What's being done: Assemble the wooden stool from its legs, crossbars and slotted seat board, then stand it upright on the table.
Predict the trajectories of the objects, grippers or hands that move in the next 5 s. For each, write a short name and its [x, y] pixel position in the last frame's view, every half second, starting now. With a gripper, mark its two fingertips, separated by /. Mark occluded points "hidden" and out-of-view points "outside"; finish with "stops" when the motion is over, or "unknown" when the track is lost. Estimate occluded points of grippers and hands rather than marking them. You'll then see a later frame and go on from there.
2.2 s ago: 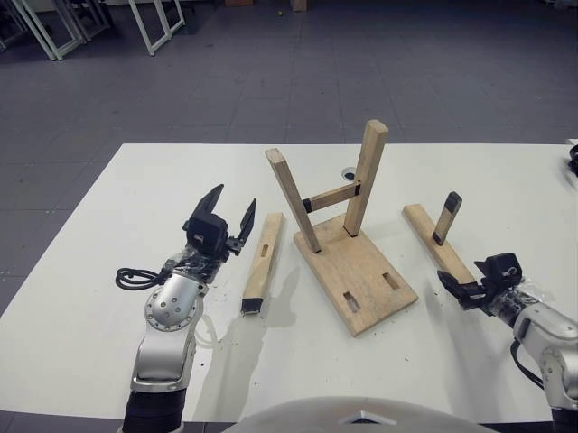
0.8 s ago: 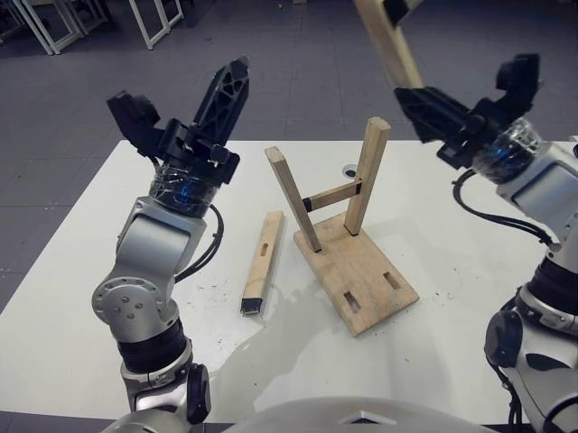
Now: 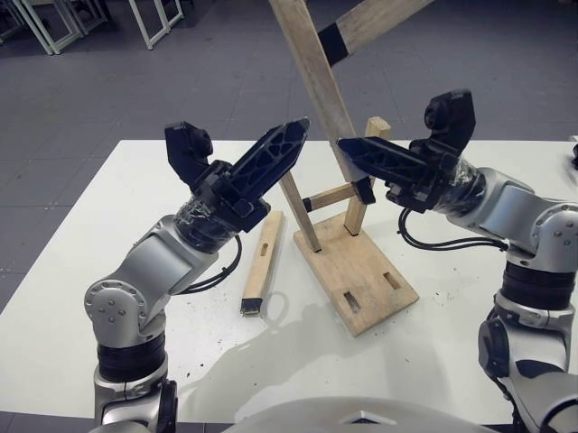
slotted wooden seat with two braced legs: [346, 236] [346, 236] [346, 236] [346, 236] [345, 237] [344, 237] [333, 225] [326, 213] [324, 204] stops
wooden leg with crossbar: [329, 60] [291, 113] [286, 135] [257, 137] [300, 205] [325, 252] [321, 251] [317, 243] [315, 232] stops
left gripper: [298, 122]/[308, 121] [316, 147]/[319, 134] [309, 161]/[314, 152] [280, 158]/[287, 152] [308, 214]/[327, 230] [325, 256]/[343, 273] [322, 251]/[334, 271] [317, 242]/[325, 265] [292, 241]/[305, 258] [245, 254]/[268, 260] [242, 271]/[272, 275]
right gripper: [337, 142]/[357, 140] [330, 194]/[346, 182] [332, 213]/[346, 199] [368, 244]/[373, 227] [393, 269]/[402, 249] [396, 275]/[405, 257] [386, 279]/[397, 260] [378, 279]/[391, 262] [375, 281]/[388, 263] [375, 285]/[388, 268] [375, 286]/[388, 269]

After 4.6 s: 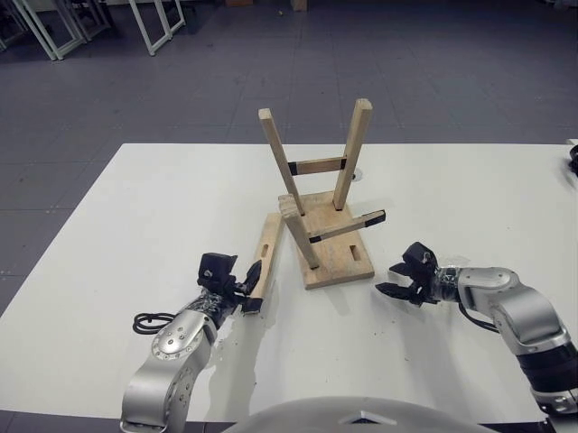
wooden leg with crossbar: [313, 231] [313, 231] [313, 231] [313, 231] [313, 231] [313, 231] [313, 231] [310, 230] [296, 227] [270, 211] [254, 200]
slotted wooden leg: [263, 262] [264, 262] [256, 258] [241, 134] [314, 81] [354, 98] [384, 95] [429, 92] [405, 191] [374, 213] [349, 216]
left gripper: [236, 256]/[261, 261] [244, 275]/[275, 279] [238, 277]/[261, 279] [220, 181]/[242, 182] [270, 152]/[288, 161] [282, 179]/[303, 197] [279, 175]/[298, 195] [224, 145]/[237, 152] [196, 193]/[222, 197] [189, 203]/[218, 206] [190, 206]/[219, 209]
right gripper: [375, 286]/[388, 269] [375, 286]/[388, 269] [378, 268]/[393, 253] [376, 160]/[388, 157] [336, 111]/[331, 115] [336, 115]/[313, 117] [327, 133]/[322, 127] [384, 107]/[396, 107] [371, 211]/[383, 201] [341, 235]/[352, 222] [316, 238]/[327, 224]

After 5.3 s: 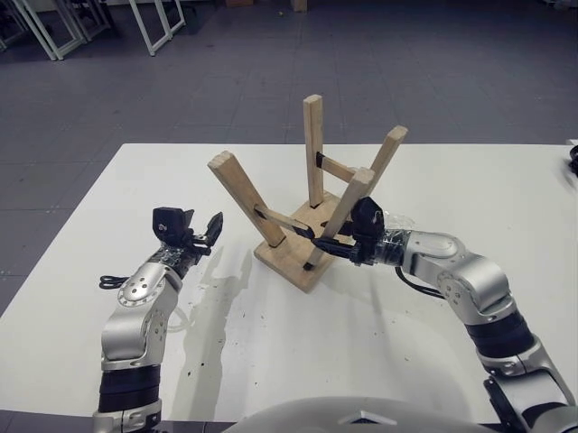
slotted wooden seat with two braced legs: [327, 203] [332, 194] [337, 188] [341, 182] [347, 179] [349, 178] [352, 181] [355, 184] [357, 185] [354, 195] [355, 220]
wooden leg with crossbar: [255, 200] [274, 196] [279, 188] [284, 180] [291, 176] [292, 174] [276, 167] [274, 161] [275, 159] [274, 164] [277, 198]
slotted wooden leg: [340, 217] [351, 217] [348, 210] [345, 203] [347, 200] [348, 198] [316, 203] [298, 204] [296, 203] [281, 211] [274, 214]
left gripper: [193, 210]/[221, 212] [175, 163]/[209, 168] [237, 168]/[264, 184] [298, 173]/[320, 201] [278, 125]/[309, 153] [271, 120]/[307, 148] [299, 171]/[331, 196] [292, 188]/[311, 215] [286, 179]/[303, 208] [280, 196]/[295, 217] [277, 206]/[287, 210]
right gripper: [312, 240]/[322, 225] [322, 238]/[340, 221] [323, 231]/[342, 214] [323, 224]/[344, 208] [326, 221]/[347, 205] [358, 222]/[377, 201] [330, 205]/[347, 181] [367, 150]/[382, 119] [405, 167]/[415, 140] [394, 201]/[404, 179] [377, 203]/[387, 197]

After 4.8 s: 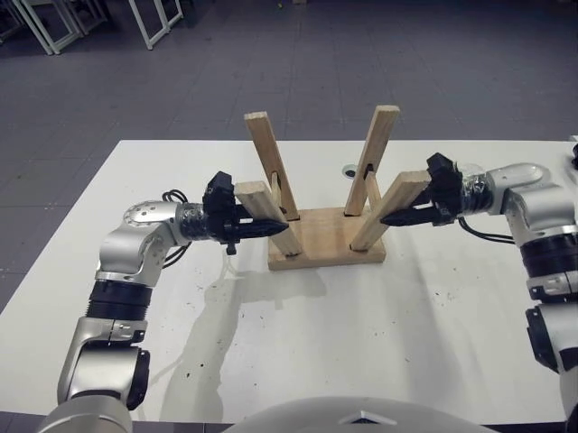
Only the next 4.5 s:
slotted wooden seat with two braced legs: [351, 202] [361, 247] [360, 245] [359, 246] [365, 248] [364, 242] [357, 234] [342, 196] [332, 159] [332, 156]
wooden leg with crossbar: [273, 169] [284, 242] [284, 240] [284, 242] [288, 246] [295, 235] [294, 234] hidden [264, 162] [264, 159]
slotted wooden leg: [269, 216] [281, 210] [280, 207] [281, 209] [286, 209] [294, 196] [292, 194] hidden [270, 207] [270, 205]
left gripper: [275, 210]/[289, 226] [278, 200]/[284, 186] [188, 175]/[193, 161] [247, 279]/[254, 300] [274, 273]/[277, 294] [277, 278]/[280, 301] [279, 245]/[284, 264] [253, 194]/[257, 183] [230, 148]/[234, 120] [176, 147]/[180, 131]
right gripper: [380, 221]/[392, 202] [372, 177]/[380, 189] [421, 159]/[419, 173] [437, 262]/[443, 244] [394, 280]/[402, 252] [393, 280]/[400, 255] [393, 262]/[400, 244] [400, 175]/[404, 185] [381, 115]/[388, 134] [425, 115]/[427, 138]

